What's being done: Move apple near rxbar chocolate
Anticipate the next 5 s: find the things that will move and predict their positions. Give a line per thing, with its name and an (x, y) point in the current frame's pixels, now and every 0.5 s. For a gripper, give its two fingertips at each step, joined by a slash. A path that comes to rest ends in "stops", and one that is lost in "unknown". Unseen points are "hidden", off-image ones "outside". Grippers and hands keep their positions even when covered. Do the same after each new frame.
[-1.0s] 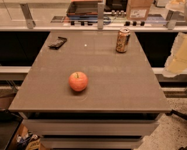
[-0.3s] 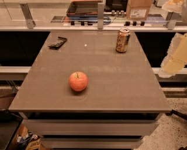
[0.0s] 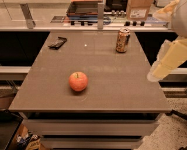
white gripper with yellow fingers: (151, 79)/(154, 16) (131, 86)/(138, 30) (110, 92)/(120, 44) (94, 96)/(105, 51) (87, 96)/(98, 53) (83, 97)/(95, 56) (79, 99)/(91, 60) (74, 100)/(87, 64) (70, 97)/(82, 67) (70, 91)/(78, 72) (70, 91)/(77, 73)

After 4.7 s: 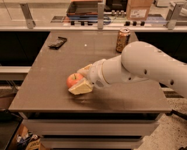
red apple: (76, 83) (75, 83) (76, 76) (78, 63) (80, 47) (78, 43) (75, 38) (74, 40) (72, 41) (71, 42) (71, 42)
white gripper with yellow fingers: (70, 91)/(78, 72) (70, 91)/(77, 73) (70, 83)/(78, 66) (71, 69)/(79, 54) (74, 51)/(82, 40) (71, 46)/(79, 37) (68, 40)/(76, 33) (67, 41)/(75, 35) (66, 43)/(74, 36) (65, 44)/(72, 37) (64, 44)/(72, 37)

